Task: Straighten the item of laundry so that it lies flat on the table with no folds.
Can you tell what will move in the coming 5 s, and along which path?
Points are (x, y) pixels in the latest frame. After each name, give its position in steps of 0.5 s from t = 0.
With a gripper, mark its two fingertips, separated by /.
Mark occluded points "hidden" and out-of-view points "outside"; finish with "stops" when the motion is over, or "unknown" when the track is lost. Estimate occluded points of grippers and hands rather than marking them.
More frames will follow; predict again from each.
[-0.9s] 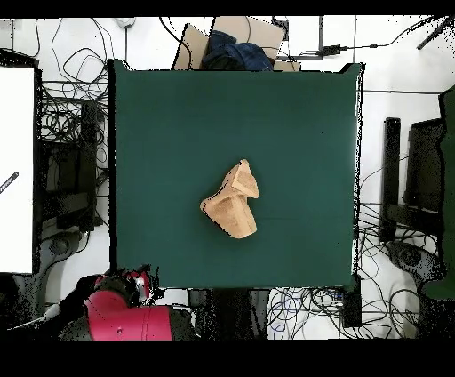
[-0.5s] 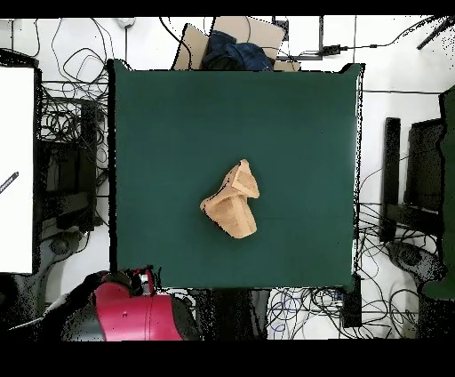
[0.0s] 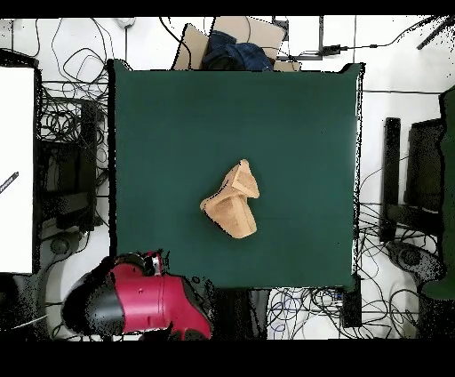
gripper: (143, 253)/(159, 250) (150, 248)/(165, 246) (156, 250)/(171, 248) (171, 242)/(185, 242) (180, 236)/(194, 236) (198, 229)/(212, 230) (204, 225)/(217, 227) (205, 221)/(218, 222) (208, 218)/(221, 220) (208, 215)/(221, 218) (210, 214)/(222, 220)

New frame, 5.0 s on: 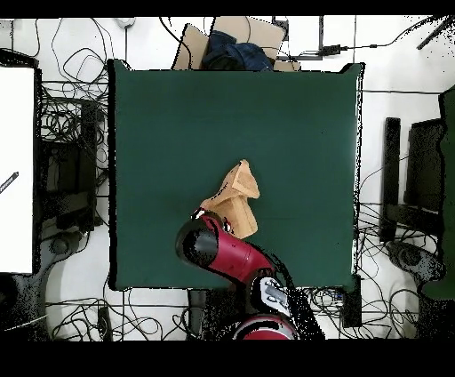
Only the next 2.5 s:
gripper: (210, 214)/(222, 219) (213, 215)/(224, 223) (217, 221)/(227, 229) (213, 220)/(223, 228) (204, 214)/(215, 221) (209, 208)/(220, 216)

